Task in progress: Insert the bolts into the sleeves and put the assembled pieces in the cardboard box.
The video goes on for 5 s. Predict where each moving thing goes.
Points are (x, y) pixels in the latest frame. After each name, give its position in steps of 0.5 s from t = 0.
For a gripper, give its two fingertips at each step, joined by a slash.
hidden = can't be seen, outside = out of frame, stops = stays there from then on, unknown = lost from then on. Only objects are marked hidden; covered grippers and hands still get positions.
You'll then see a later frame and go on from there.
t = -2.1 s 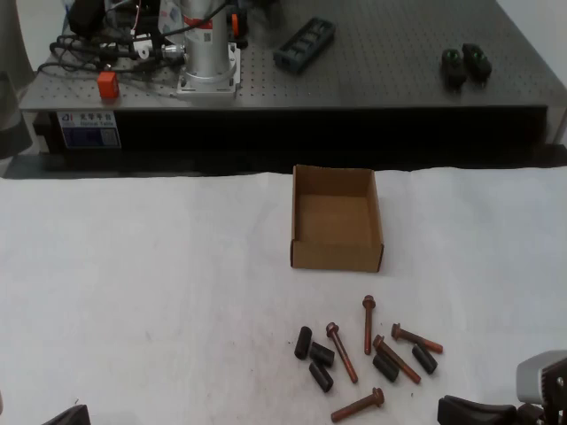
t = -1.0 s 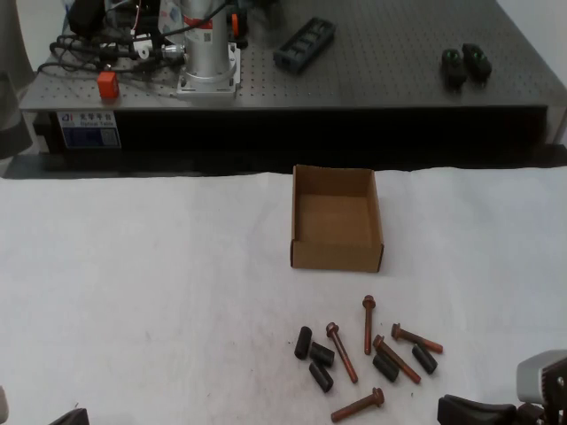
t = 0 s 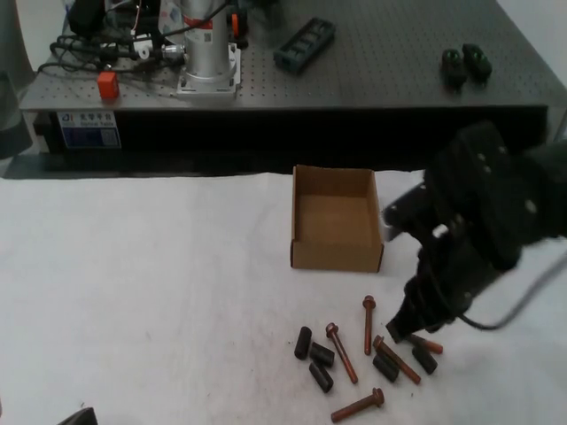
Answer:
copper bolt: (416, 338) (417, 338) (417, 340) (418, 342) (417, 343) (424, 300) (439, 231) (448, 221) (416, 183) (385, 145) (355, 116)
black sleeve: (303, 343) (303, 343) (303, 343) (303, 343) (303, 343) (303, 343) (303, 343) (303, 343) (313, 300) (323, 258) (331, 219)
left gripper: (93, 410)/(87, 409) (109, 412)/(84, 415) (112, 411)/(81, 415) (112, 411)/(81, 415) (125, 406)/(96, 407) (182, 378)/(163, 367) (251, 344)/(252, 329) (285, 337)/(312, 341) (304, 301)/(319, 299) (324, 265)/(325, 257) (340, 231)/(331, 219)
right gripper: (397, 336)/(416, 321) (400, 345)/(419, 328) (404, 346)/(416, 329) (407, 345)/(416, 332) (408, 344)/(416, 334) (415, 296)/(425, 289) (431, 222)/(441, 217) (439, 211)/(450, 205) (409, 171)/(419, 164) (379, 132)/(388, 123) (351, 101)/(360, 90)

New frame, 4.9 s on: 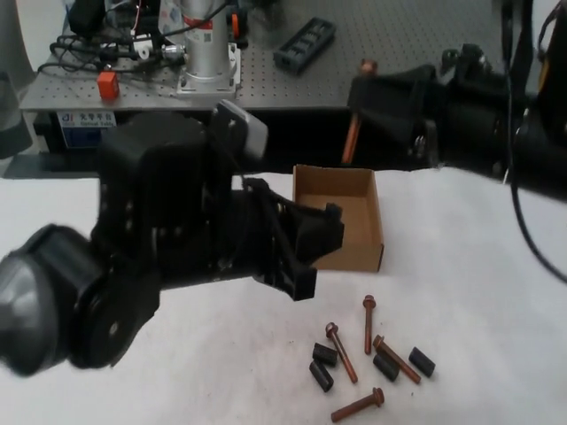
copper bolt: (357, 112) (345, 136) (336, 170) (319, 154) (319, 195) (317, 219) (317, 222) (317, 222) hidden hidden hidden
black sleeve: (331, 221) (331, 202) (328, 202) (318, 151) (320, 189) (319, 212) (319, 216) (319, 216) hidden hidden hidden
black sleeve: (422, 362) (422, 362) (422, 362) (422, 362) (422, 362) (422, 362) (422, 362) (424, 359) (455, 321) hidden hidden
left gripper: (340, 234)/(331, 221) (341, 213)/(331, 201) (338, 216)/(329, 204) (320, 156)/(320, 146) (314, 192)/(327, 192) (311, 211)/(325, 212) (300, 187)/(325, 191) (316, 214)/(337, 218) (367, 395)/(362, 371) (368, 418)/(358, 394) (366, 415)/(358, 396)
right gripper: (353, 97)/(361, 87) (340, 122)/(348, 112) (331, 160)/(341, 148) (423, 172)/(428, 153) (466, 265)/(499, 229) (446, 340)/(443, 303) (419, 373)/(438, 359) (417, 367)/(433, 356) (458, 317)/(472, 307) (488, 284)/(502, 274) (495, 272)/(509, 262)

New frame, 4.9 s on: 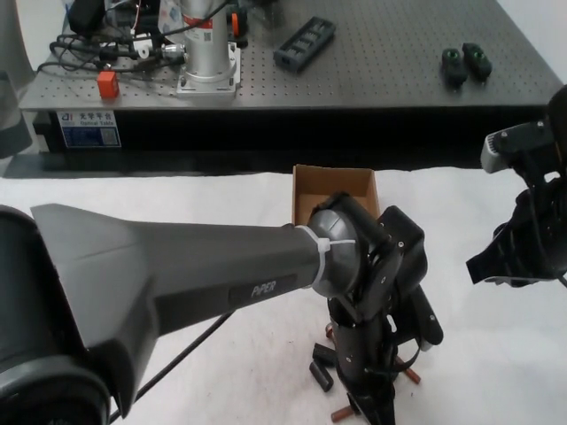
copper bolt: (358, 406) (356, 406) (353, 220) (370, 193) (369, 184) (367, 186) (365, 187) (359, 193) (354, 199) (349, 205) (346, 209)
black sleeve: hidden hidden (436, 347) (368, 278) (368, 254) (366, 259) (363, 241) (357, 225) (352, 209) (347, 197) (343, 202)
left gripper: (367, 415)/(358, 396) (365, 413)/(359, 398) (363, 207)/(357, 195) (382, 175)/(374, 165) (381, 166)/(373, 155) (379, 168)/(371, 158) (373, 182)/(367, 171) (349, 249)/(355, 239) (326, 317)/(342, 306) (307, 372)/(332, 361) (307, 378)/(332, 362)
right gripper: (496, 278)/(510, 268) (493, 254)/(506, 243) (427, 357)/(434, 342) (358, 286)/(365, 274) (358, 263)/(365, 251) (356, 267)/(363, 255) (354, 250)/(362, 238) (350, 232)/(360, 222) (345, 214)/(358, 207) (342, 208)/(358, 204) (349, 252)/(366, 248)

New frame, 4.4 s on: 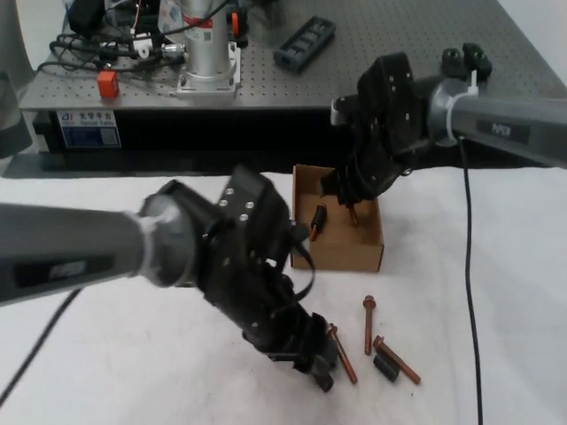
copper bolt: (349, 204) (347, 208) (344, 212) stops
copper bolt: (369, 324) (369, 324) (369, 324) (369, 321) (372, 303) (407, 281) (428, 260) (430, 261) (413, 237) (392, 205) (370, 174)
copper bolt: (396, 359) (396, 359) (396, 359) (399, 357) (413, 352) stops
black sleeve: (347, 197) (344, 201) (341, 205) stops
black sleeve: (321, 376) (321, 376) (321, 376) (321, 376) (321, 376) (321, 376) (319, 378) (313, 386) (327, 346) (346, 293) (366, 241)
left gripper: (307, 371)/(332, 360) (307, 377)/(332, 362) (307, 383)/(332, 364) (306, 387)/(332, 365) (304, 382)/(334, 366) (301, 380)/(340, 372) (307, 382)/(331, 377) (304, 387)/(323, 387) (324, 348)/(335, 346) (350, 299)/(351, 291) (377, 250)/(367, 236)
right gripper: (341, 199)/(356, 195) (348, 243)/(364, 239) (355, 286)/(373, 283) (362, 318)/(379, 315) (367, 299)/(378, 296) (400, 274)/(411, 272) (420, 252)/(433, 250) (422, 253)/(434, 251) (405, 227)/(416, 223) (383, 193)/(393, 186) (361, 159)/(369, 149)

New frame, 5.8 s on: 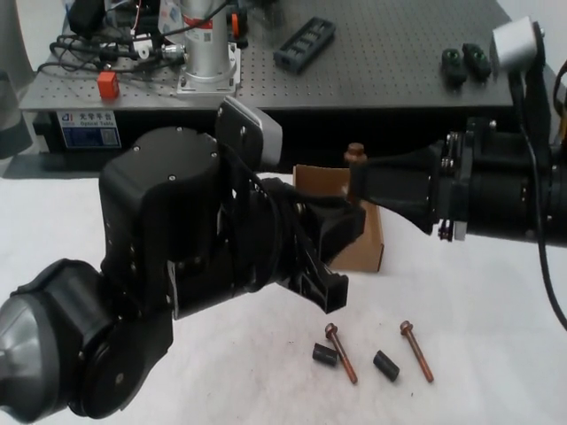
copper bolt: (353, 195) (326, 175) (328, 206) (330, 231) (330, 232) (330, 232) hidden hidden (330, 232) stops
copper bolt: (416, 351) (416, 351) (416, 351) (416, 350) (415, 346) (415, 342) (430, 335) (443, 346) (433, 265) (412, 207) (389, 208)
black sleeve: (352, 217) (327, 171) (329, 202) (331, 228) (331, 228) (331, 228) hidden hidden (331, 228) stops
black sleeve: (325, 355) (325, 355) (325, 355) (325, 355) (325, 355) (325, 355) (325, 355) (326, 358) (331, 314) (342, 279) (355, 273)
left gripper: (361, 225)/(353, 212) (330, 175)/(329, 166) (326, 206)/(335, 202) (320, 234)/(338, 235) (309, 251)/(328, 253) (298, 268)/(318, 272) (312, 344)/(324, 323) (323, 370)/(330, 348) (330, 323)/(338, 307) (344, 288)/(348, 274) (362, 283)/(358, 267)
right gripper: (350, 184)/(357, 171) (450, 130)/(459, 113) (462, 237)/(466, 203) (466, 324)/(467, 280) (439, 332)/(445, 305) (413, 340)/(423, 331) (421, 330)/(432, 325) (433, 338)/(444, 332) (424, 259)/(434, 252) (404, 203)/(413, 193) (381, 203)/(390, 192)

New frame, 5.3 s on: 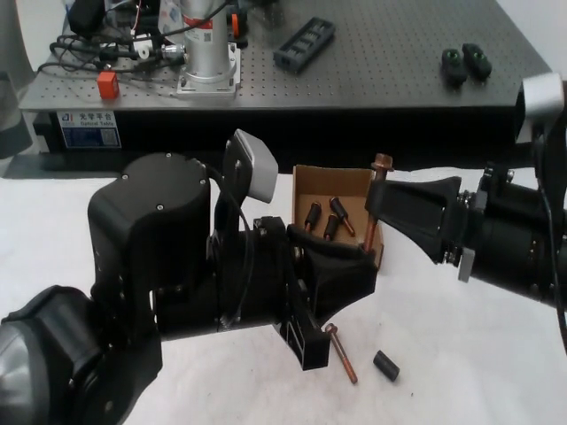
copper bolt: (311, 221) (311, 221) (311, 221) (312, 222) (314, 222) (317, 223) (322, 225) (322, 225) hidden hidden hidden
copper bolt: (375, 208) (347, 197) (320, 185) (304, 185) (305, 203) (304, 218) (299, 217) stops
black sleeve: (314, 215) (314, 215) (314, 215) (314, 215) (316, 216) (319, 217) (325, 220) (325, 220) hidden hidden hidden
black sleeve: (363, 269) (340, 233) (318, 197) (304, 182) (306, 198) (305, 211) (300, 210) stops
black sleeve: (386, 367) (386, 367) (386, 367) (386, 367) hidden hidden (404, 363) (459, 344) hidden hidden hidden
left gripper: (372, 280)/(364, 263) (347, 242)/(343, 227) (322, 205)/(321, 191) (305, 188)/(310, 179) (301, 202)/(314, 201) (297, 214)/(319, 219) (292, 211)/(320, 216) (290, 217)/(315, 220) (302, 270)/(327, 270) (315, 324)/(339, 321) (324, 367)/(349, 361)
right gripper: (368, 203)/(377, 191) (379, 207)/(386, 188) (391, 211)/(395, 184) (396, 245)/(402, 215) (392, 323)/(405, 300) (387, 384)/(406, 368) (399, 372)/(414, 360) (456, 347)/(472, 338) (476, 341)/(491, 330) (497, 334)/(511, 322) (513, 328)/(526, 316)

